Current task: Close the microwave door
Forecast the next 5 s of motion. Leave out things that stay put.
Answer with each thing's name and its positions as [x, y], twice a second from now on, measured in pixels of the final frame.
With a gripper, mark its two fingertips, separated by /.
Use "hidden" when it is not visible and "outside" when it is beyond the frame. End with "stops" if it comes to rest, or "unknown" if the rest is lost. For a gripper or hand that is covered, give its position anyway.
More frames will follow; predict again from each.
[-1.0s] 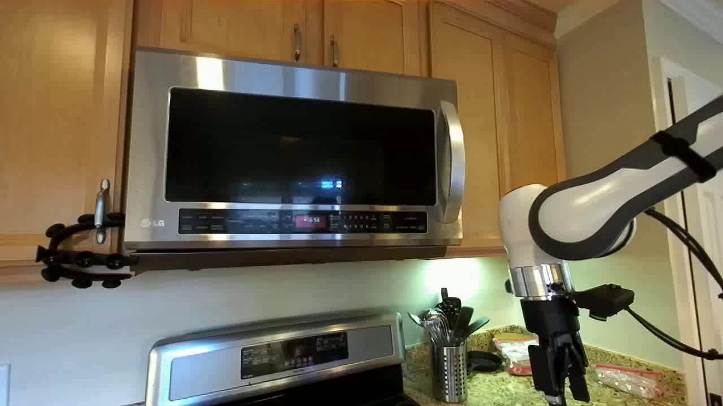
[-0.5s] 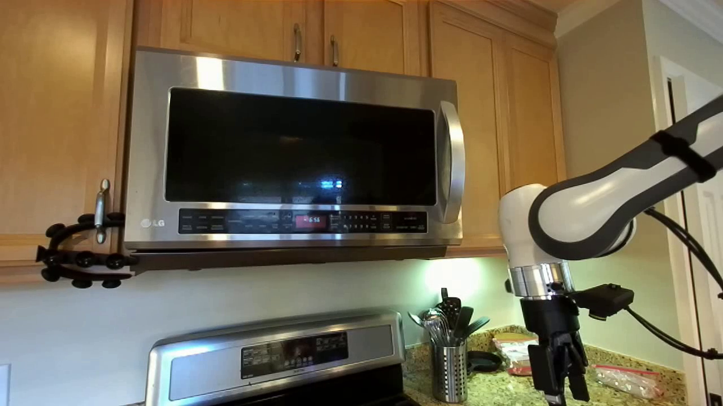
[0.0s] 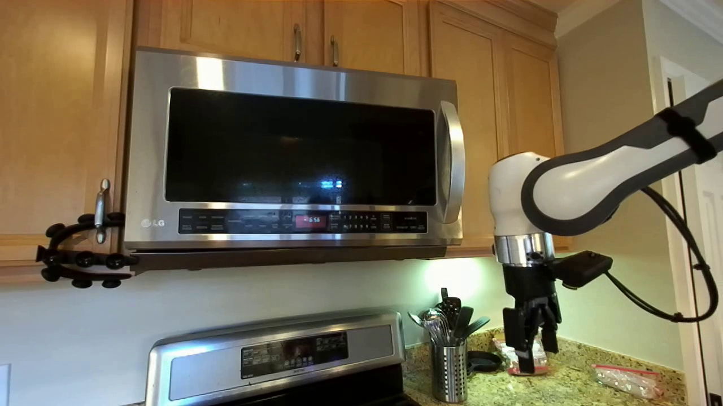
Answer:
gripper: [549, 351]/[528, 369] [497, 285]/[483, 294] [470, 241]/[470, 241] [451, 221]/[450, 221] [442, 212]/[441, 212] [435, 231]/[435, 231] [422, 237]/[421, 237] [415, 236]/[415, 237] [413, 253]/[412, 253] [414, 287]/[414, 287] [462, 304]/[449, 309]

